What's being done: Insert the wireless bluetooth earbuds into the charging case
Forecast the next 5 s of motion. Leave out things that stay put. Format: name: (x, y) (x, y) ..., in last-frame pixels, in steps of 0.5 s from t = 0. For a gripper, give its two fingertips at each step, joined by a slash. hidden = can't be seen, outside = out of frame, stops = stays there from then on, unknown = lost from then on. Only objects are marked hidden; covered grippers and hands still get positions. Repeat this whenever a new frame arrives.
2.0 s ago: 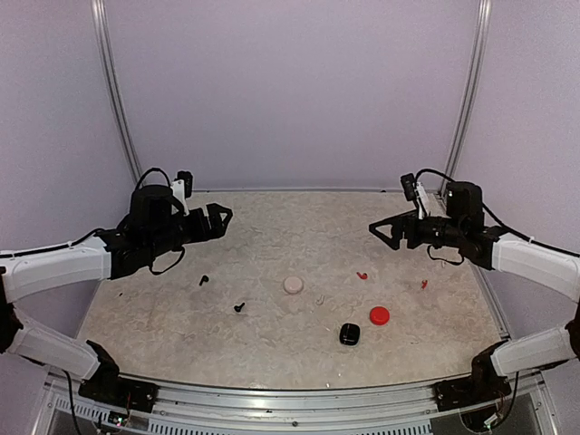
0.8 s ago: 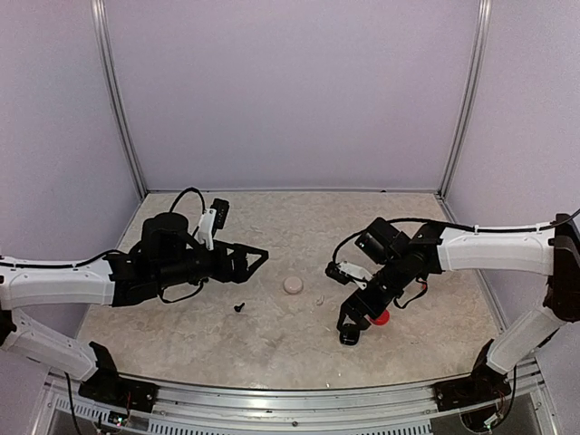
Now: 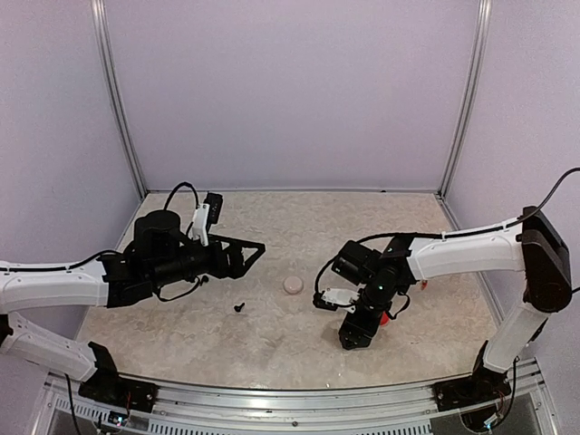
black charging case: (350, 334) (350, 334) (348, 334) (333, 315) (310, 270) (304, 276) (306, 279) (305, 279) (299, 281) (296, 292) (297, 298)
robot's left gripper: (237, 242)/(263, 248) (214, 237)/(237, 237) (210, 241)/(231, 237) (206, 256)/(224, 252) (248, 274)/(262, 273) (287, 286)/(297, 285) (300, 286)/(306, 285) (304, 284)/(308, 283) (296, 282)/(300, 284) (290, 295)/(290, 304) (293, 307)/(293, 317)
robot's right gripper: (345, 347)/(356, 324) (347, 348)/(356, 327) (347, 345)/(354, 327) (330, 323)/(339, 306) (308, 284)/(319, 265) (302, 290)/(312, 270) (305, 293)/(315, 272) (304, 294)/(316, 270) (315, 298)/(331, 257) (327, 313)/(328, 277) (314, 320)/(311, 297)

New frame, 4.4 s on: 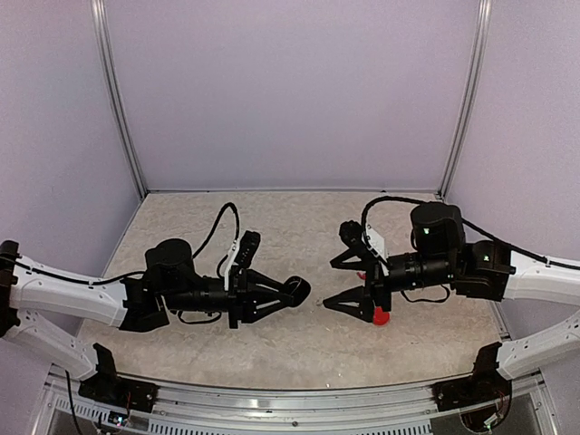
black charging case: (295, 291) (297, 297) (298, 302) (298, 305) (299, 304) (299, 303) (300, 304) (299, 301) (301, 302) (303, 305) (307, 304)
robot's left gripper: (290, 292)/(291, 299) (292, 306)/(292, 315) (293, 307)/(293, 318) (294, 304)/(294, 314) (295, 303)/(296, 313) (296, 303)/(296, 313) (297, 304)/(297, 315) (291, 290)/(294, 309) (279, 273)/(283, 290) (283, 286)/(286, 308) (284, 274)/(291, 292)
robot's right gripper: (325, 303)/(332, 265) (318, 320)/(315, 294) (306, 318)/(303, 299) (305, 321)/(302, 304) (302, 321)/(300, 307) (302, 322)/(300, 305) (302, 318)/(301, 308) (303, 313)/(302, 303) (306, 318)/(305, 307) (310, 320)/(309, 309) (312, 324)/(310, 312)

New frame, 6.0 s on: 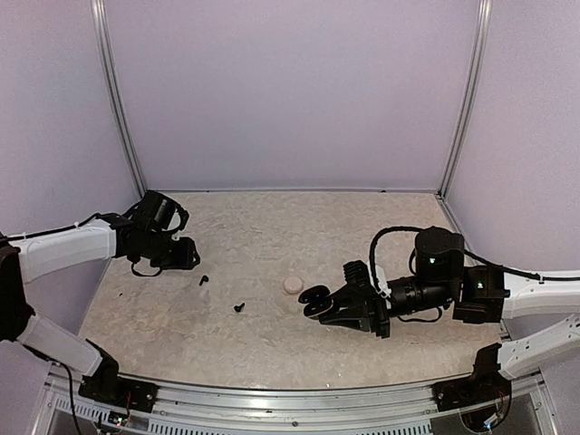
black charging case: (316, 302) (317, 303) (321, 304) (323, 306) (324, 307) (324, 307) (324, 307) (323, 298) (325, 278) (320, 261) (310, 251)
black earbud: (204, 280) (204, 280) (204, 280) (215, 316) (206, 339) (198, 354) (198, 354) (204, 340) (218, 282) (238, 238) (261, 233)
robot's left gripper: (184, 261)/(199, 261) (197, 271)/(209, 272) (204, 278)/(212, 280) (219, 308)/(225, 310) (202, 343)/(208, 345) (200, 350)/(208, 353) (199, 350)/(208, 354) (201, 344)/(207, 347) (221, 285)/(227, 286) (227, 221)/(232, 223) (258, 221)/(263, 225)
robot's right gripper: (321, 319)/(319, 307) (321, 320)/(320, 308) (324, 322)/(323, 310) (327, 323)/(326, 311) (327, 325)/(326, 312) (327, 325)/(326, 313) (327, 325)/(326, 313) (326, 321)/(326, 308) (324, 295)/(325, 283) (322, 278)/(324, 264) (306, 267)/(310, 255)

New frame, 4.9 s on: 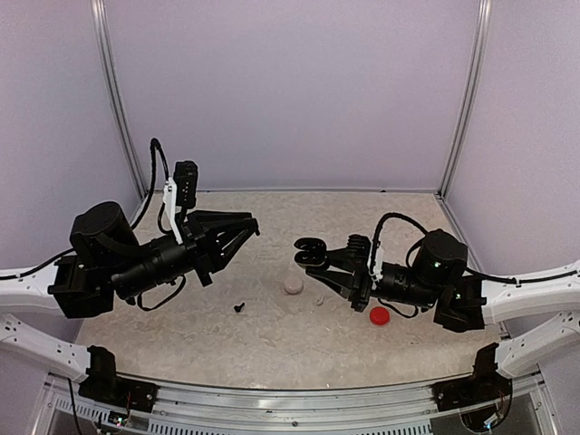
black charging case: (311, 253) (308, 244) (307, 238) (304, 239) (302, 241) (304, 239) (307, 236) (309, 233) (312, 230) stops
black earbud: (256, 231) (273, 238) (287, 242) (292, 241) (292, 240) (294, 238) (298, 235) (301, 233) (306, 230) (308, 231) hidden
robot's left gripper: (250, 218)/(255, 223) (272, 226)/(277, 232) (283, 234)/(288, 241) (284, 230)/(289, 238) (285, 231)/(290, 238) (288, 232)/(293, 239) (290, 227)/(295, 234) (293, 230)/(299, 237) (296, 225)/(303, 232) (299, 225)/(306, 232) (299, 225)/(312, 237)
robot's right gripper: (308, 270)/(311, 258) (303, 261)/(307, 249) (300, 257)/(304, 245) (297, 259)/(300, 249) (296, 261)/(299, 251) (296, 260)/(300, 250) (300, 255)/(304, 245) (302, 255)/(306, 244) (305, 250)/(309, 239) stops

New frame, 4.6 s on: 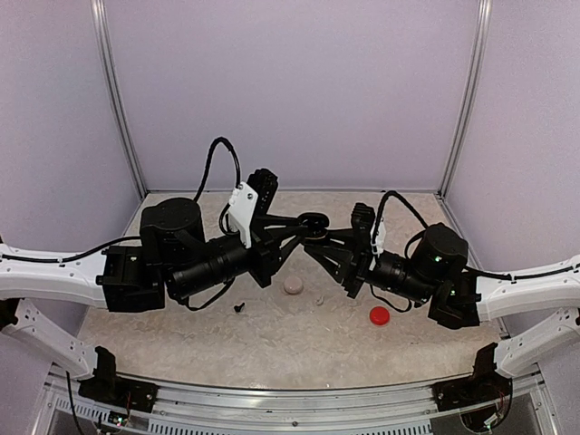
black charging case: (314, 227) (314, 227) (318, 222) (323, 232) (327, 241) (331, 249) (333, 247) (334, 247) (337, 245) (340, 244) (342, 244)
robot's left gripper: (299, 225)/(307, 232) (299, 225)/(312, 237) (281, 234)/(305, 261) (246, 225)/(274, 257) (221, 248)/(249, 255) (207, 298)/(229, 304) (212, 303)/(232, 313) (222, 314)/(240, 328) (228, 309)/(243, 321) (232, 304)/(244, 312) (236, 305)/(241, 309)
robot's right gripper: (306, 246)/(311, 236) (306, 246)/(311, 236) (311, 241)/(316, 230) (318, 249)/(321, 237) (323, 261)/(326, 250) (329, 266)/(331, 255) (330, 265)/(332, 254) (330, 265)/(332, 254) (333, 262)/(335, 251) (334, 263)/(337, 252) (339, 263)/(341, 252)

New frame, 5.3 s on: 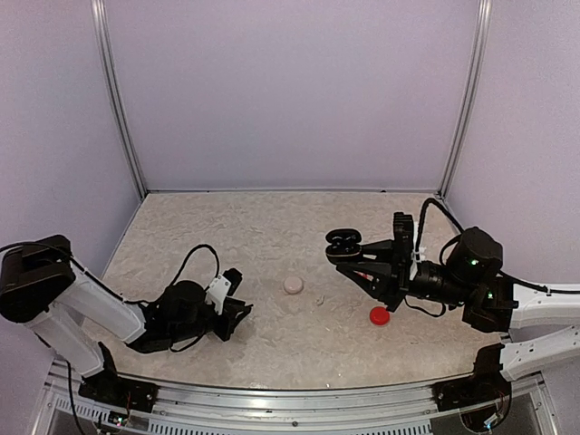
black charging case: (343, 246) (336, 254) (325, 272) (317, 287) (314, 295) (310, 305) (309, 306) (307, 308) (306, 312) stops
black earbud: (249, 306) (263, 286) (276, 296) (292, 300) (303, 298) hidden hidden hidden hidden hidden hidden
robot's left gripper: (244, 305)/(249, 309) (256, 285)/(260, 290) (267, 295)/(271, 303) (287, 298)/(291, 306) (297, 293)/(302, 302) (303, 299)/(307, 307) (307, 303)/(311, 311) (308, 305)/(313, 313) (308, 309)/(312, 318) (308, 314)/(313, 326) (308, 307)/(315, 325)
robot's right gripper: (339, 263)/(342, 252) (333, 272)/(336, 260) (321, 292)/(322, 280) (316, 304)/(317, 292) (314, 313)/(314, 301) (310, 323)/(309, 311) (309, 325)/(308, 314) (308, 326)/(307, 315) (308, 330)/(307, 319) (307, 336)/(305, 324) (305, 331)/(304, 319)

